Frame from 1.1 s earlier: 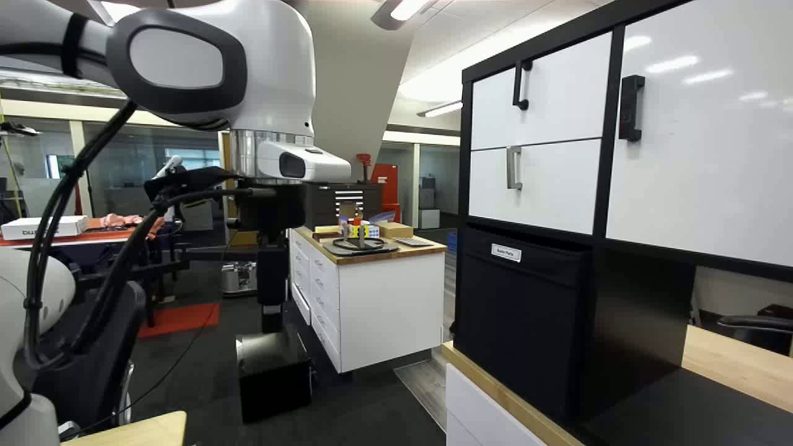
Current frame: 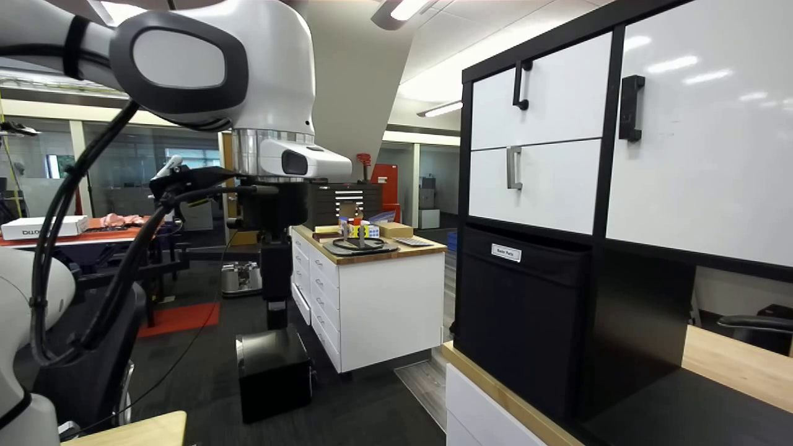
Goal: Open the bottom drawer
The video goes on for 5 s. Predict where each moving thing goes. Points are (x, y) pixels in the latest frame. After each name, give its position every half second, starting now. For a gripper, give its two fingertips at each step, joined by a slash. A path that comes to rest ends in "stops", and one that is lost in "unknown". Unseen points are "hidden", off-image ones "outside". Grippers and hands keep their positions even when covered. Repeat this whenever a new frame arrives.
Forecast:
gripper: (279, 326)/(279, 297) (317, 300)/(309, 279) (375, 260)/(356, 249) (434, 221)/(407, 217) (470, 206)/(441, 204) (489, 197)/(458, 196) (489, 197)/(459, 196) (494, 195)/(463, 194) (504, 185)/(472, 186) (518, 178)/(485, 181) (520, 178)/(495, 180)

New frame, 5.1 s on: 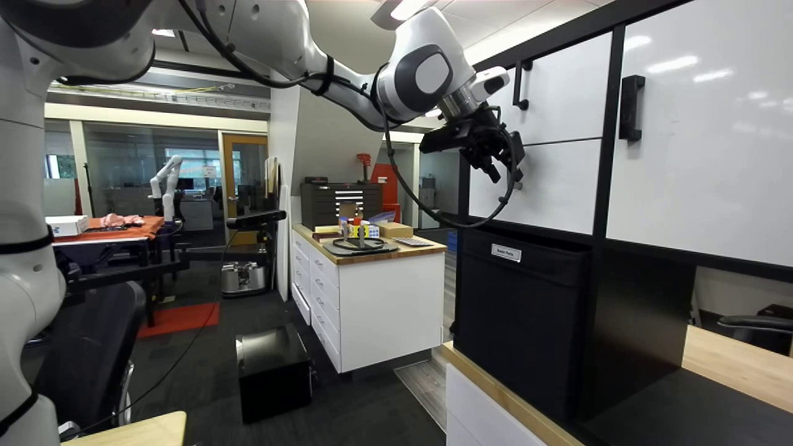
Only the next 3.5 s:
white drawer with silver handle: (532, 185) (532, 185) (532, 185) (527, 185) (522, 186) (512, 187) (501, 187) (492, 188)
gripper: (520, 179)/(499, 180) (515, 177)/(509, 178) (514, 177)/(509, 178) (511, 177)/(506, 178) (498, 176)/(493, 177) (478, 176)/(473, 176) (459, 177)/(455, 177) (443, 177)/(439, 177)

